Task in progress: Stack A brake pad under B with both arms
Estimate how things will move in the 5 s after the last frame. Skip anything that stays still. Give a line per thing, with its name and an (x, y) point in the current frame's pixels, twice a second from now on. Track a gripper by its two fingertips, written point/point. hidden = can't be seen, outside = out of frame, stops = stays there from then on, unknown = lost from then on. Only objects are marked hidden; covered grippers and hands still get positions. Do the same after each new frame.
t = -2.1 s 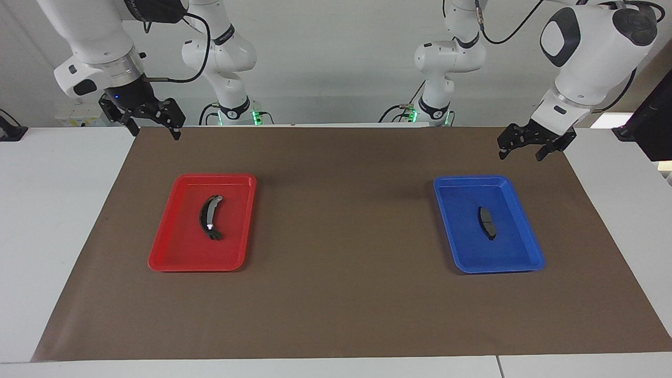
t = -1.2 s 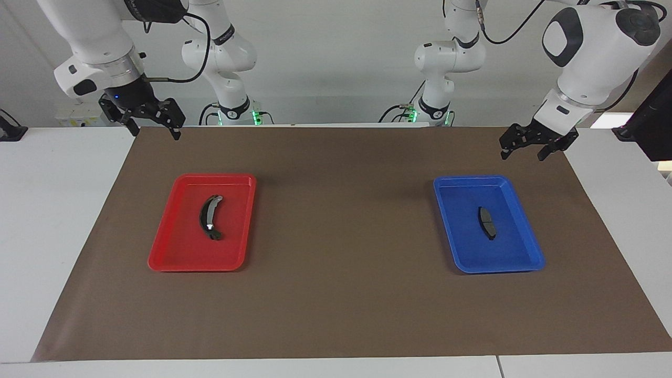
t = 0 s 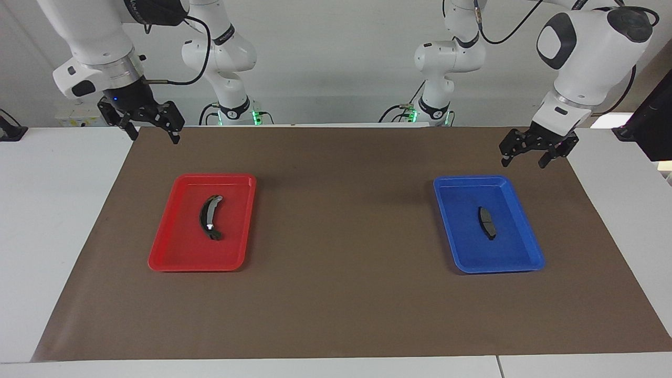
curved brake shoe with silver strip: (211, 216) (211, 216) (211, 216) (211, 216) (211, 216) (211, 216) (211, 216) (210, 216) (205, 216) (213, 213) (242, 209)
small dark brake pad: (487, 222) (487, 222) (487, 222) (487, 222) (489, 222) (480, 223) (429, 216) (362, 207) (335, 215) (332, 220) (332, 220)
robot's left gripper: (508, 163)/(543, 164) (494, 201)/(526, 201) (479, 214)/(506, 213) (476, 217)/(500, 216) (483, 221)/(496, 221) (487, 220)/(499, 220) (417, 212)/(430, 214) (351, 201)/(363, 202) (324, 214)/(336, 214) (324, 217)/(345, 218) (389, 217)/(421, 218)
robot's right gripper: (136, 137)/(174, 141) (147, 158)/(184, 161) (168, 197)/(202, 194) (177, 216)/(208, 212) (188, 220)/(217, 215) (191, 222)/(220, 217) (200, 223)/(213, 221) (200, 221)/(213, 219) (195, 221)/(208, 219) (188, 218)/(202, 216) (216, 212)/(230, 211)

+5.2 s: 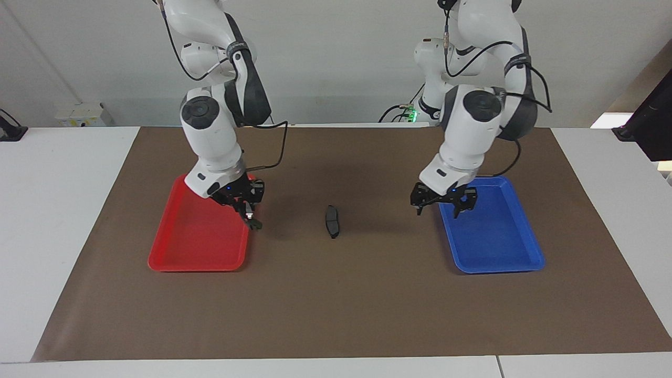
curved brake shoe with silver strip: (251, 208) (296, 210) (327, 219) stops
robot's left gripper: (422, 212)/(455, 215) (497, 179)/(532, 184) (512, 152)/(547, 157) (513, 144)/(549, 148) (513, 151)/(548, 154) stops
robot's right gripper: (237, 210)/(251, 209) (291, 211)/(305, 210) (312, 223)/(325, 222) (316, 225)/(329, 223) (317, 225)/(329, 224) (318, 226)/(330, 225) (319, 226)/(332, 224) (320, 225)/(334, 223) (306, 221)/(334, 218) (210, 195)/(243, 201) (150, 155)/(185, 163)

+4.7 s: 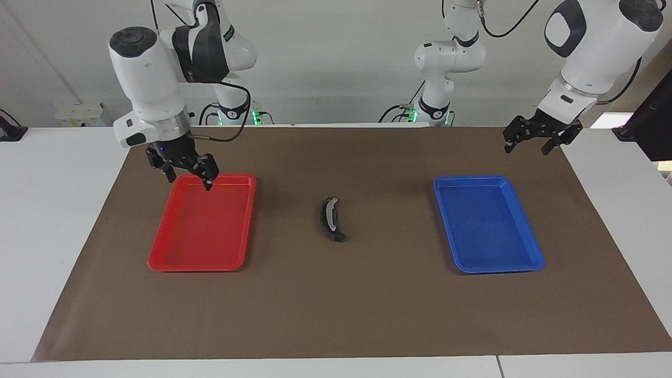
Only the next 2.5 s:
robot's right gripper: (173, 180)/(207, 188) (128, 134)/(163, 141) (127, 134)/(163, 141) (131, 131)/(167, 137) stops

